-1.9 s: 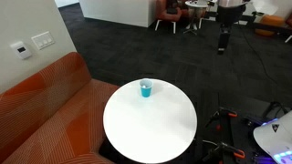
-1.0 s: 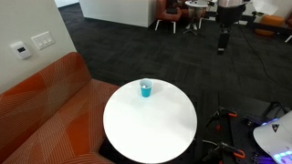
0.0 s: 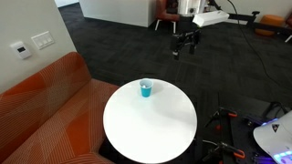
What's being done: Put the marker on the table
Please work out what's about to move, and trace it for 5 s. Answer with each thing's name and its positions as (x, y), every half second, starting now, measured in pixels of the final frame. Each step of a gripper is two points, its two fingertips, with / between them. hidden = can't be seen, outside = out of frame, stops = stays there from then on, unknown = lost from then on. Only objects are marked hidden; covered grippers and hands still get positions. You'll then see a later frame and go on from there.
gripper: (190, 54)/(176, 59) (178, 60)/(164, 64) (174, 60)/(158, 60) (168, 66)/(152, 63) (163, 71)/(148, 68) (161, 73)/(147, 69) (159, 76)/(145, 73) (158, 79)/(144, 76) (156, 80)/(145, 77) (154, 82)/(145, 80) (152, 82)/(144, 80)

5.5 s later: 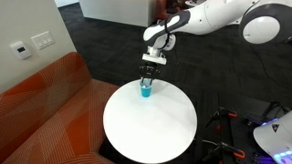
red and white marker: (146, 90) (146, 90) (146, 90) (145, 90) (145, 89) (145, 86) (145, 83) (145, 85) (144, 86) hidden hidden
gripper: (150, 84)/(143, 83) (149, 86)/(142, 84) (147, 86)/(140, 85) (147, 88)/(141, 87) (146, 88)/(143, 88) (146, 84)/(143, 83) (148, 77)/(145, 76) (152, 73)/(149, 72) (151, 83)/(147, 83) (146, 91)/(142, 91) (141, 101)/(137, 102)

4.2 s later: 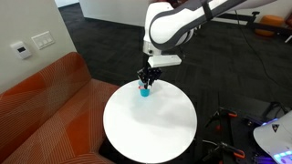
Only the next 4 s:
red and white marker: (144, 87) hidden hidden hidden hidden (135, 113) stops
gripper: (149, 87)/(146, 88) (144, 94)/(140, 95) (138, 105)/(135, 105) (137, 107)/(133, 107) (137, 111)/(134, 111) (137, 111)/(131, 112) (138, 108)/(124, 109) (136, 99)/(120, 99) (139, 96)/(122, 95)

